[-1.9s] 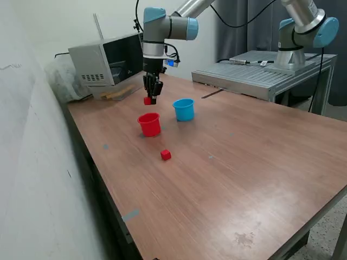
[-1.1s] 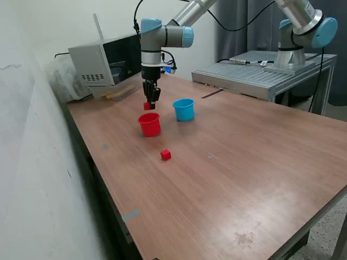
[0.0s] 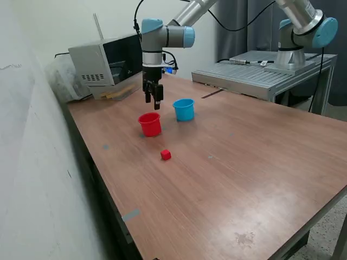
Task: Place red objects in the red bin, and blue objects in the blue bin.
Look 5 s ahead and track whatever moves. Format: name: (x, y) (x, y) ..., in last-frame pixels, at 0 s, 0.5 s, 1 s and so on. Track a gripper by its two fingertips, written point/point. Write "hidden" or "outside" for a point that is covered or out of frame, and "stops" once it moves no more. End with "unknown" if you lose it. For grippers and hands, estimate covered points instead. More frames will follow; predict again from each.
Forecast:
gripper: (148, 103)/(157, 109) (153, 84)/(163, 89) (173, 48)/(190, 50) (174, 45)/(194, 47) (170, 90)/(188, 96) (171, 126)/(188, 135) (169, 141)/(185, 151) (164, 146)/(179, 157) (158, 147)/(171, 158) (165, 157)/(165, 157) (166, 158)/(166, 158)

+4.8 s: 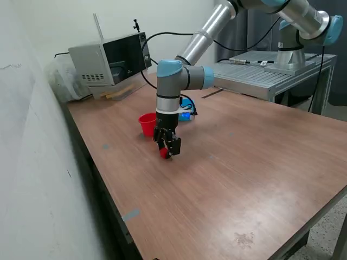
red cube: (165, 153) (165, 151) (164, 135) (165, 102) (163, 84) (159, 80) (157, 96) (149, 108) (144, 109) (145, 120) hidden
gripper: (166, 158)/(166, 158) (167, 157)/(167, 157) (164, 136)/(164, 136) (165, 104)/(165, 104) (167, 65)/(167, 65) (159, 68)/(159, 68) (157, 97)/(157, 97) (149, 108)/(149, 108) (144, 110)/(144, 110) (139, 103)/(148, 110) (140, 93)/(148, 100)

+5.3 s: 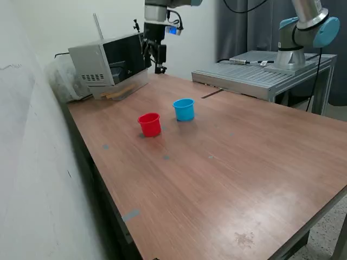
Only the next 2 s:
gripper: (148, 66)/(158, 71) (185, 6)/(201, 7) outside outside outside

